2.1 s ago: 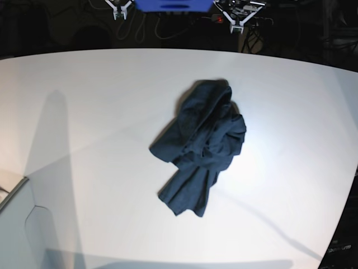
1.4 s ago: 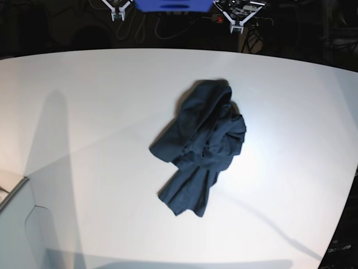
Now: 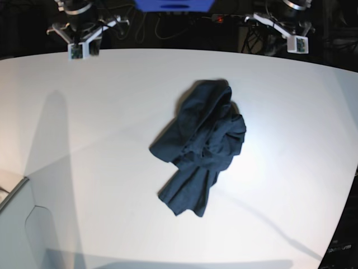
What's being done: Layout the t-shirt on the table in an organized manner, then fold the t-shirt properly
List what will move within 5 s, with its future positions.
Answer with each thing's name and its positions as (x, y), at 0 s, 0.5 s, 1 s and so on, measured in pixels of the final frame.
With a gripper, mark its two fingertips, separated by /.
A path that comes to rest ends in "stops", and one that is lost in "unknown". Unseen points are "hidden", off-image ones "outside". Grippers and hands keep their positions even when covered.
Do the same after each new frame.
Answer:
dark blue t-shirt: (200, 146) (200, 146) (200, 146) (200, 146) (199, 151) (191, 157) (179, 163) (157, 163) (139, 153) (134, 151) (134, 151)
robot's left gripper: (267, 50)/(267, 50) (276, 86)/(251, 83) (247, 99)/(224, 98) (227, 98)/(222, 97) (211, 126)/(210, 126) (180, 164)/(179, 163) (167, 197)/(166, 196) (103, 201)/(102, 201) (89, 181)/(63, 167) (223, 168)/(190, 170) (212, 149)/(183, 153)
robot's right gripper: (97, 53)/(96, 53) (107, 89)/(94, 89) (109, 88)/(92, 89) (102, 88)/(85, 89) (101, 88)/(84, 89) (83, 83)/(67, 83) (82, 78)/(66, 77) (63, 74)/(48, 72) (65, 76)/(49, 75) (64, 88)/(48, 86) (64, 89)/(48, 87)

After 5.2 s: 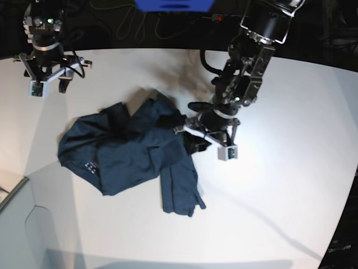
dark blue t-shirt: (134, 151) (137, 161) (129, 177) (139, 171) (139, 171) (139, 171) (137, 167) (121, 150) (115, 143) (114, 143) (132, 140)
robot's left gripper: (199, 148)/(191, 150) (186, 215)/(185, 215) (125, 265)/(124, 265) (183, 247)/(160, 251) (267, 173)/(250, 180) (295, 124)/(280, 134) (304, 114)/(290, 125) (267, 156)/(250, 165) (210, 164)/(192, 172) (190, 172)/(188, 174) (238, 194)/(237, 194)
robot's right gripper: (64, 89)/(48, 87) (64, 89)/(48, 87) (64, 86)/(48, 84) (74, 91)/(58, 89) (104, 120)/(84, 117) (117, 125)/(98, 124) (99, 107)/(99, 107) (64, 89)/(63, 89) (66, 80)/(66, 80) (66, 79)/(66, 79) (62, 86)/(62, 86)

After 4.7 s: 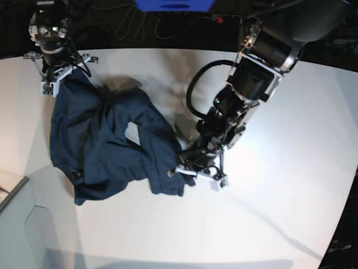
dark blue t-shirt: (113, 142) (144, 138) (167, 134) (176, 131) (179, 131) (180, 131) (180, 131) (180, 131) (180, 131) (183, 134) (195, 149)
robot's left gripper: (189, 177)/(188, 177) (280, 184)/(279, 184) (304, 154)/(303, 156) (303, 152)/(296, 162) (318, 116)/(311, 132) (311, 118)/(309, 121) (304, 123)/(303, 124) (308, 114)/(301, 134) (305, 116)/(302, 125) (308, 145)/(308, 146) (286, 244)/(286, 244)
robot's right gripper: (65, 79)/(65, 79) (60, 92)/(59, 92) (60, 98)/(59, 98) (71, 96)/(70, 95) (79, 98)/(79, 98) (79, 98)/(78, 98) (79, 97)/(78, 97) (78, 97)/(78, 97) (78, 97)/(78, 97) (78, 97)/(77, 97) (78, 92)/(77, 92)

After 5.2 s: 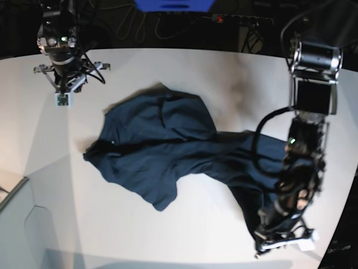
dark blue t-shirt: (200, 156) (201, 158) (201, 158) (201, 158) (201, 158) (206, 155) (201, 136) (198, 136) (196, 147) (193, 150) (189, 149)
robot's left gripper: (265, 251)/(264, 251) (267, 208)/(257, 225) (321, 150)/(315, 167) (311, 149)/(303, 165) (302, 163)/(301, 165) (317, 162)/(317, 163) (334, 147)/(334, 147) (348, 213)/(347, 214) outside outside (282, 183)/(271, 198)
robot's right gripper: (79, 89)/(78, 89) (83, 86)/(82, 86) (82, 94)/(82, 94) (84, 96)/(83, 96) (120, 108)/(119, 108) (143, 114)/(142, 114) (129, 90)/(128, 90) (120, 80)/(119, 80) stops

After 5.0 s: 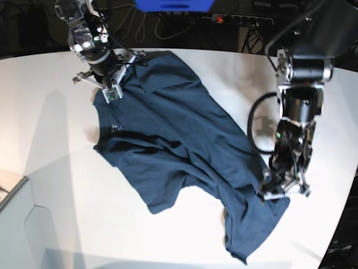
dark blue t-shirt: (189, 149) (188, 149) (187, 149) (188, 148) (190, 143) (190, 142) (190, 142) (190, 142) (193, 140) (200, 133) (200, 132)
robot's left gripper: (282, 183)/(271, 198) (274, 163)/(263, 177) (267, 169)/(267, 169) (287, 156)/(287, 156) (301, 152)/(289, 171) (308, 107)/(300, 124) (295, 122)/(286, 135) (285, 131)/(279, 137) (301, 140)/(300, 140) (345, 125)/(345, 126) (330, 140)/(327, 144)
robot's right gripper: (121, 82)/(120, 83) (121, 83)/(120, 83) (109, 85)/(109, 86) (85, 88)/(84, 89) (84, 90)/(83, 90) (85, 90)/(84, 90) (86, 90)/(85, 90) (86, 90)/(85, 90) (86, 90)/(85, 90) (86, 91)/(85, 91) (91, 90)/(91, 90)

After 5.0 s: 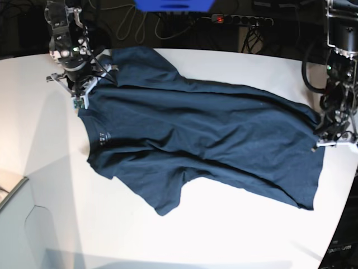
dark blue t-shirt: (200, 132) (200, 132) (200, 132) (200, 132) (200, 132) (203, 130) (206, 126) (208, 123) (208, 123) stops
robot's left gripper: (330, 140)/(327, 144) (351, 125)/(342, 137) (335, 121)/(326, 133) (332, 121)/(323, 132) (318, 125)/(313, 129) (336, 115)/(335, 115) (339, 102)/(339, 103) (335, 95)/(335, 96) (335, 92)/(334, 92) (335, 91)/(335, 92) (347, 93)/(347, 94)
robot's right gripper: (91, 90)/(91, 90) (93, 90)/(93, 90) (96, 90)/(95, 90) (96, 90)/(96, 90) (96, 90)/(95, 90) (96, 91)/(96, 91) (100, 94)/(99, 94) (117, 82)/(101, 83) (119, 71)/(103, 72) (115, 74)/(112, 74) (107, 75)/(106, 75)

